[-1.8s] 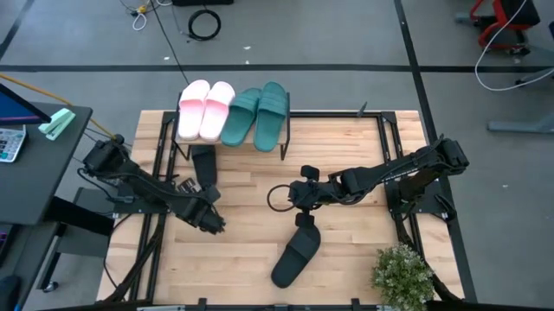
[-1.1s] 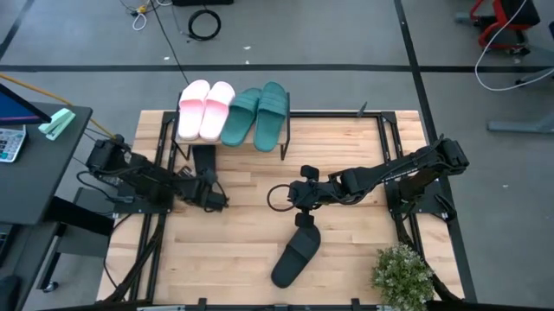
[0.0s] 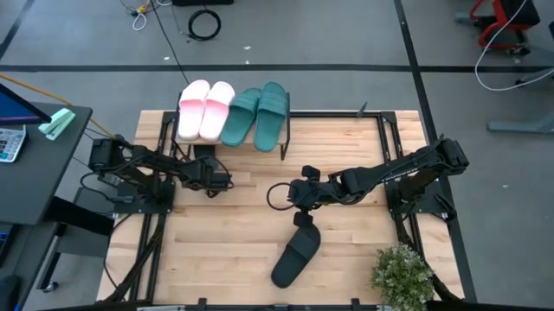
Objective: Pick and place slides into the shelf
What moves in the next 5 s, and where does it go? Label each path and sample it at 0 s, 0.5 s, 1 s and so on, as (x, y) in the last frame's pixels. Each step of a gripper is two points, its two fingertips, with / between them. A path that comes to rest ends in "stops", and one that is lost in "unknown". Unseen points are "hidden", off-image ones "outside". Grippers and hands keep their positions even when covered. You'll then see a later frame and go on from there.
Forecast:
black slide sandal: (296, 256) (296, 256) (296, 256) (296, 256) (296, 256) (296, 256) (297, 255) (306, 248) (308, 235) (280, 223) (252, 212)
robot's left gripper: (200, 174)/(200, 174) (217, 190)/(217, 190) (246, 223)/(247, 224) (244, 215)/(244, 216) (245, 213)/(245, 215) (245, 213)/(245, 215) (245, 214)/(245, 214) (245, 213)/(245, 214) (245, 211)/(246, 213) (241, 208)/(241, 209) (222, 177)/(222, 177)
robot's right gripper: (287, 201)/(288, 198) (293, 212)/(293, 209) (289, 220)/(290, 216) (302, 245)/(302, 240) (304, 253)/(304, 243) (291, 263)/(293, 250) (293, 252)/(295, 241) (306, 238)/(310, 229) (322, 222)/(324, 217) (277, 224)/(277, 223) (247, 195)/(247, 194)

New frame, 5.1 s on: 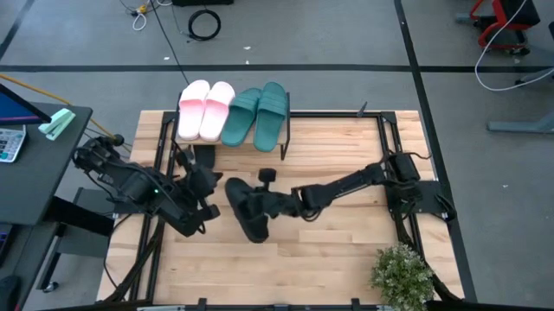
black slide sandal: (247, 210) (241, 200) (236, 189) (230, 179) (231, 179) (232, 179) (232, 179) (232, 178) (232, 176) (231, 169) (231, 150)
robot's right gripper: (243, 193)/(243, 192) (229, 170)/(229, 169) (227, 158)/(227, 157) (225, 168)/(225, 162) (227, 174)/(227, 167) (241, 196)/(242, 190) (238, 229)/(238, 229) (235, 205)/(236, 205) (235, 214)/(235, 214) (233, 202)/(233, 202) (226, 178)/(226, 178)

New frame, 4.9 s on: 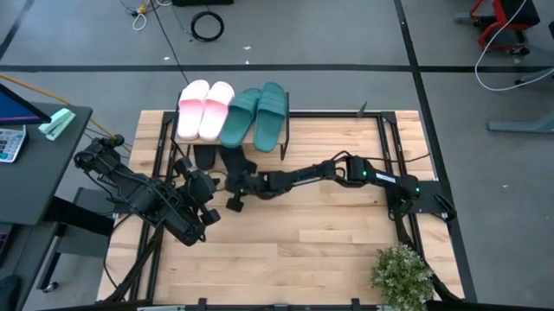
robot's left gripper: (219, 180)/(220, 180) (220, 178)/(220, 179) (220, 180)/(220, 181) (219, 180)/(220, 182) (219, 180)/(220, 182) (219, 180)/(220, 181) (219, 181)/(220, 182) (219, 181)/(220, 182) (224, 190)/(225, 190) (256, 204)/(256, 204) (267, 203)/(267, 203)
robot's right gripper: (228, 183)/(228, 183) (221, 183)/(221, 183) (236, 181)/(236, 181) (232, 172)/(232, 171) (231, 178)/(231, 178) (242, 168)/(242, 168) (237, 165)/(237, 165) (228, 173)/(228, 173) (259, 196)/(259, 196) (304, 193)/(304, 193) (314, 190)/(314, 190)

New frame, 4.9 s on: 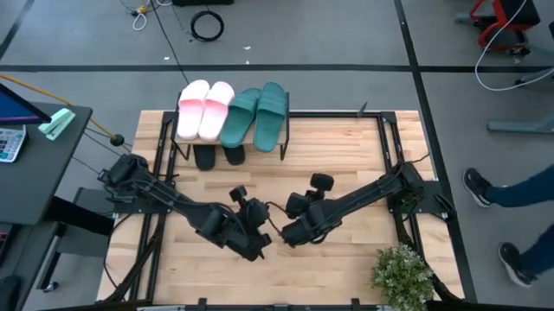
robot's left gripper: (266, 204)/(266, 205) (256, 199)/(256, 199) (242, 184)/(242, 184) (258, 165)/(258, 165) (260, 167)/(260, 167) (257, 166)/(257, 166) (247, 164)/(247, 164) (233, 164)/(233, 164) (223, 164)/(223, 165) (231, 170)/(231, 170) (254, 178)/(254, 179)
robot's right gripper: (309, 194)/(309, 193) (328, 185)/(328, 185) (325, 178)/(325, 178) (321, 176)/(321, 175) stops

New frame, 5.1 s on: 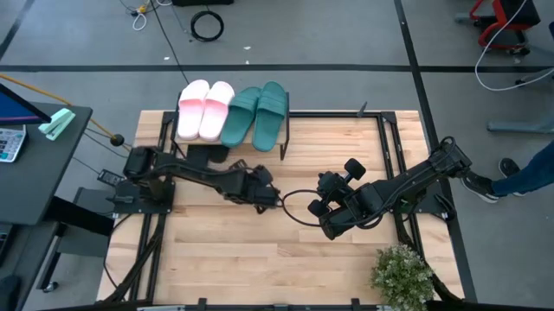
robot's left gripper: (257, 180)/(257, 181) (255, 148)/(255, 148) (266, 88)/(266, 88) (276, 95)/(277, 95) (270, 91)/(270, 91) (270, 98)/(270, 98) (273, 102)/(273, 102) (269, 94)/(269, 94) (259, 101)/(259, 101) (261, 113)/(262, 113) (263, 111)/(263, 112)

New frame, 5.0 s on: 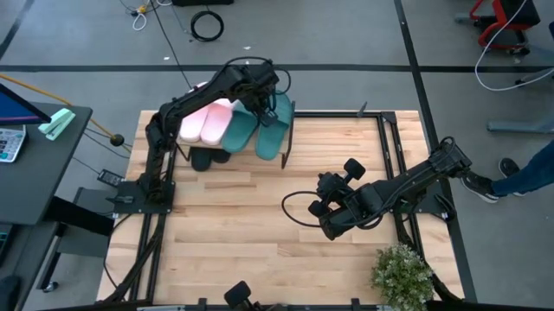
wooden shelf with black frame: (235, 129) (235, 129) (228, 126) (224, 125) (223, 125) (223, 125) (222, 124) stops
teal slide sandal: (274, 125) (273, 125) (263, 122) (261, 120) (261, 120) (261, 120) (261, 117) stops
teal slide sandal: (243, 123) (242, 123) (234, 120) (231, 119) (230, 119) stops
pink slide sandal: (197, 112) (197, 112) (190, 111) (185, 111) stops
pink slide sandal: (220, 116) (219, 116) (210, 113) (207, 112) stops
robot's left gripper: (263, 111)/(263, 112) (259, 115)/(259, 115) (247, 110)/(247, 110) (245, 107)/(245, 108) (243, 109)/(243, 109) (250, 115)/(250, 115) (252, 119)/(252, 119) (265, 126)/(265, 126) (251, 125)/(251, 125) (246, 122)/(247, 123) (241, 119)/(244, 122)

